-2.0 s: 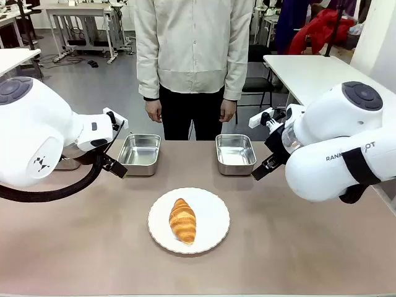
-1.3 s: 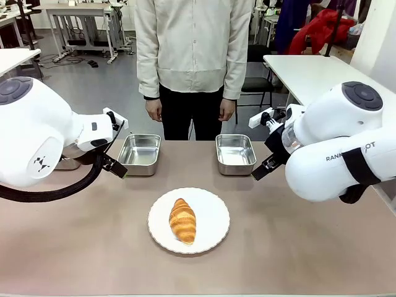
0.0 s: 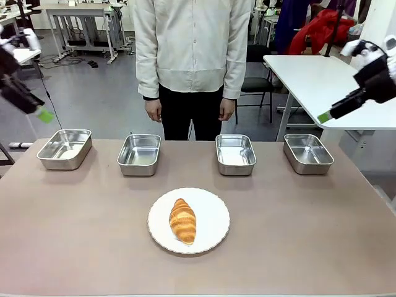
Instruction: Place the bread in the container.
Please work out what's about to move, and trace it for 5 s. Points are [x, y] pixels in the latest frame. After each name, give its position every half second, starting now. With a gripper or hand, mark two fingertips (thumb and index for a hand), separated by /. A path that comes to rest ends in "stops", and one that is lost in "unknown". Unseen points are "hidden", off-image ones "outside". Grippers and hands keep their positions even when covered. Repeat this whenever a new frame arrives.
robot's left gripper: [42, 132]/[39, 119] [28, 138]/[30, 124] [21, 130]/[22, 117] outside outside outside stops
robot's right gripper: [335, 119]/[321, 128] [339, 122]/[326, 130] [346, 118]/[332, 127] [365, 106]/[352, 113] stops

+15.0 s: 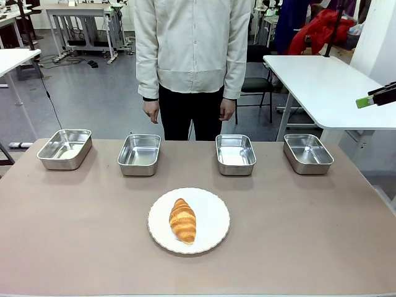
hand on the left: [156, 119]/[157, 124] [155, 119]/[156, 123] [154, 119]/[156, 122] [154, 120]/[156, 123] [155, 120]/[157, 121] [155, 120]/[157, 125] [154, 121]/[154, 127] [153, 122]/[151, 128] [152, 123]/[148, 130] [151, 125]/[146, 131] [151, 126]/[145, 133]
hand on the right: [222, 117]/[220, 120] [222, 117]/[220, 120] [222, 117]/[220, 120] [222, 117]/[220, 120] [222, 117]/[220, 121] [222, 118]/[220, 121] [222, 117]/[221, 120] [223, 117]/[222, 120] [224, 117]/[223, 120] [230, 117]/[228, 121] [237, 118]/[235, 122]

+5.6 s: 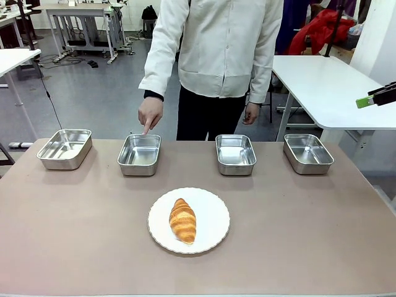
hand on the right: [246, 119]/[244, 123] [229, 120]/[227, 123] [222, 118]/[221, 121] stops
robot's left gripper: outside [1, 96]/[2, 89] [88, 120]/[75, 111] [142, 162]/[118, 151] [151, 175]/[124, 166] [157, 177]/[129, 168] [184, 200]/[153, 196] [191, 215]/[158, 215] [195, 225]/[162, 226] [195, 230]/[163, 231] [192, 230]/[169, 231]

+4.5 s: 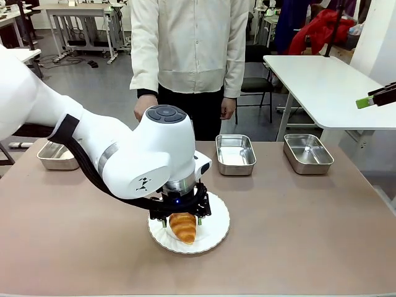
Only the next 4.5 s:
croissant: [183, 221] [183, 221] [184, 221] [184, 221] [175, 171] [143, 131] [141, 136] [138, 140] [136, 144] [138, 145]
robot's left gripper: [195, 230]/[163, 231] [192, 230]/[169, 231] [190, 230]/[172, 231] [189, 229]/[175, 229] [179, 180]/[165, 180] [149, 144]/[138, 144] [144, 152]/[133, 151] [143, 152]/[133, 151] [143, 157]/[133, 157] [146, 158]/[133, 157]

